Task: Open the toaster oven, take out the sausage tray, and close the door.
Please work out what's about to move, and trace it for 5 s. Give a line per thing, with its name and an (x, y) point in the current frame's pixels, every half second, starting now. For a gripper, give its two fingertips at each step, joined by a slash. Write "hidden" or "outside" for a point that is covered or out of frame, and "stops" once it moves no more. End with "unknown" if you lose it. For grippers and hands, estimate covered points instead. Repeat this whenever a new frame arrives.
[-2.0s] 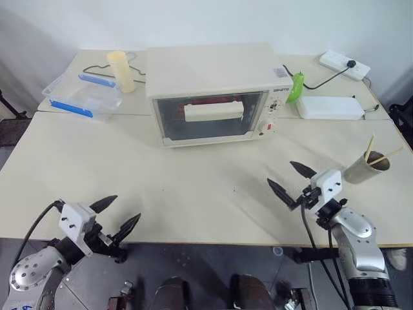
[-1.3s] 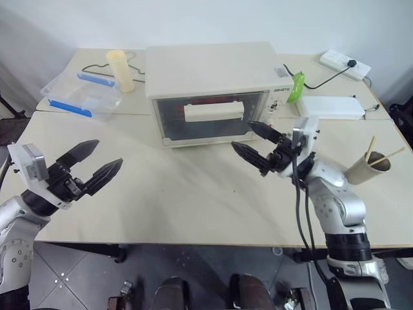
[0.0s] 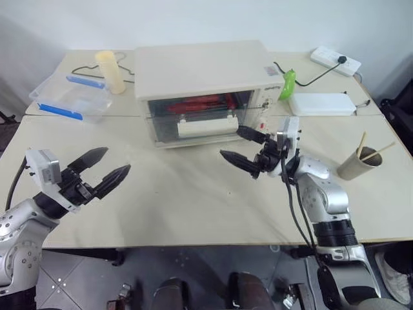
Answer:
glass oven door with white handle: (203, 129) (206, 139) (210, 150) (213, 160) (211, 165) (206, 167) (203, 167) (201, 167) (199, 168) (205, 167) (208, 167)
metal baking tray: (199, 106) (203, 105) (206, 105) (207, 105) (206, 105) (200, 105) (197, 105) (194, 105) (193, 114) (202, 125) (208, 133)
red sausage: (187, 108) (191, 108) (195, 107) (196, 107) (194, 107) (189, 107) (186, 106) (183, 106) (183, 118) (193, 133) (198, 140)
red sausage: (201, 99) (204, 99) (208, 99) (209, 99) (207, 99) (202, 99) (199, 99) (196, 98) (198, 109) (208, 123) (214, 131)
red sausage: (230, 101) (234, 101) (237, 101) (238, 101) (236, 101) (231, 101) (229, 100) (226, 99) (227, 106) (239, 120) (244, 128)
left gripper: (108, 148)/(130, 165) (135, 148)/(149, 159) (162, 148)/(167, 152) (168, 152)/(174, 157) (149, 149)/(166, 162) (137, 143)/(159, 158) (139, 131)/(161, 148) (142, 119)/(163, 137) (146, 119)/(165, 136) (144, 132)/(162, 147) (153, 140)/(166, 150)
right gripper: (236, 130)/(219, 151) (246, 141)/(230, 164) (257, 152)/(241, 177) (259, 150)/(243, 176) (223, 120)/(207, 151) (206, 114)/(197, 138) (202, 113)/(198, 126) (197, 112)/(198, 115) (200, 125)/(201, 128) (210, 141)/(211, 144) (219, 149)/(219, 152)

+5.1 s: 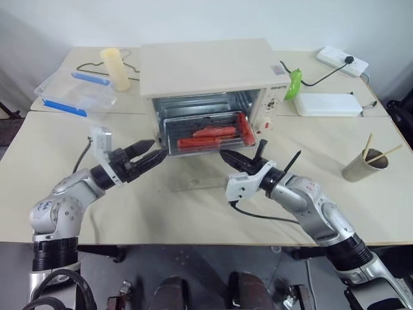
metal baking tray: (209, 134) (206, 144) (208, 148) (209, 153) (213, 155) (216, 156) (216, 158) (194, 167) (156, 180) (111, 188) (92, 190)
red sausage: (199, 141) (197, 139) (199, 139) (201, 144) (204, 145) (208, 146) (207, 146) (182, 155) (141, 171) (95, 187) (74, 193)
red sausage: (214, 132) (214, 135) (213, 133) (215, 136) (218, 137) (221, 139) (222, 138) (198, 143) (157, 153) (100, 166) (76, 174)
red sausage: (245, 129) (239, 138) (241, 139) (243, 141) (246, 144) (249, 146) (250, 147) (228, 150) (187, 157) (124, 166) (95, 171)
left gripper: (155, 141)/(168, 150) (177, 139)/(179, 144) (171, 144)/(172, 148) (169, 154)/(170, 158) (179, 151)/(177, 161) (191, 154)/(189, 162) (197, 164)/(195, 168) (174, 180)/(172, 184) (138, 198)/(137, 202) (107, 209)/(110, 213) (94, 210)/(97, 214)
right gripper: (220, 150)/(220, 153) (219, 156)/(220, 158) (224, 160)/(224, 162) (227, 166)/(227, 168) (228, 169)/(229, 171) (231, 170)/(231, 172) (231, 172)/(232, 174) (256, 165)/(249, 178) (287, 155)/(273, 179) (276, 166)/(273, 172) (260, 169)/(260, 172)

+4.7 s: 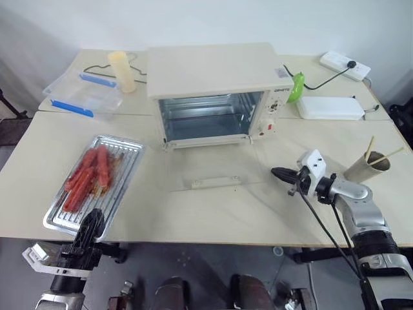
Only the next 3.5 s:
glass oven door with white handle: (213, 166) (214, 161) (209, 119) (210, 118) (210, 118) (220, 118) (222, 118) (216, 118)
metal baking tray: (96, 187) (88, 191) (97, 187) (136, 194) (194, 193) (224, 195) (230, 198) (226, 198)
red sausage: (79, 190) (72, 195) (81, 191) (118, 187) (178, 181) (212, 181) (219, 184) (215, 185)
red sausage: (81, 169) (72, 178) (83, 172) (128, 169) (194, 169) (233, 176) (240, 180) (236, 181)
red sausage: (103, 166) (90, 174) (100, 170) (146, 174) (208, 185) (246, 205) (251, 201) (246, 200)
left gripper: (97, 209)/(101, 212) (92, 211)/(94, 214) (99, 207)/(101, 211) (122, 212)/(124, 216) (170, 206)/(169, 209) (201, 201)/(198, 203) (210, 205)/(202, 205) (157, 192)/(163, 206)
right gripper: (271, 169)/(271, 171) (252, 169)/(253, 172) (262, 119)/(261, 122) (263, 149)/(256, 168) (293, 170)/(283, 200) (308, 170)/(294, 201) (311, 168)/(296, 199) (316, 177)/(303, 209)

